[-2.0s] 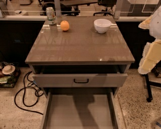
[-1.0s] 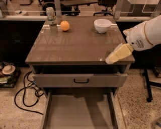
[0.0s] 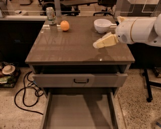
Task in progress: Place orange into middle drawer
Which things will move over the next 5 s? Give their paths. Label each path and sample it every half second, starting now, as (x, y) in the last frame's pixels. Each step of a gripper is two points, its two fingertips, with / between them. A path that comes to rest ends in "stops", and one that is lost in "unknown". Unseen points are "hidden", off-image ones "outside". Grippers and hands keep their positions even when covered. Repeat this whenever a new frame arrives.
robot gripper with yellow fingers: (95, 46)/(118, 18) (89, 40)/(111, 14) (83, 35)/(104, 11) (76, 29)/(99, 11) (72, 26)/(95, 12) (70, 26)/(93, 14) (66, 26)/(87, 15) (60, 27)/(81, 17) (58, 29)/(78, 19) (57, 30)/(77, 19) (57, 30)/(74, 20)

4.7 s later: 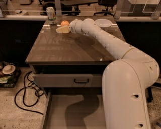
orange: (65, 26) (65, 26) (65, 26) (64, 25) (64, 25) (63, 25) (64, 23) (68, 20) (71, 20) (75, 29) (79, 44)
robot gripper with yellow fingers: (57, 30)/(76, 19) (58, 29)/(73, 21) (59, 28)/(70, 22) (60, 27)/(68, 23) (59, 27)/(68, 23) (58, 27)/(67, 22) (60, 25)/(69, 20) (62, 23)/(72, 17) (66, 24)/(76, 16) (69, 34)/(80, 23) (72, 48)/(83, 38)

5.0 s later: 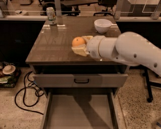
orange: (79, 44) (80, 55) (86, 62) (93, 74) (100, 85) (98, 95) (96, 105) (90, 105) (90, 105) (83, 108) (78, 109)
robot gripper with yellow fingers: (72, 48)/(83, 38) (74, 60)/(84, 50) (80, 67)/(90, 56) (87, 79)/(96, 67) (95, 91)/(102, 79) (93, 101)/(99, 88) (92, 111)/(97, 98) (86, 112)/(91, 98) (85, 112)/(90, 98) (80, 114)/(84, 101) (75, 115)/(79, 103)

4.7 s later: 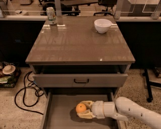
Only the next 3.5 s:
orange: (81, 109) (76, 110) (71, 111) (68, 108) (65, 107) (64, 107) (64, 107) (63, 108)
robot gripper with yellow fingers: (78, 114)/(82, 102) (73, 115)/(77, 104) (68, 116)/(72, 105) (65, 113)/(69, 103) (62, 112)/(66, 102) (61, 111)/(66, 102) (61, 112)/(65, 102) (60, 113)/(64, 103)

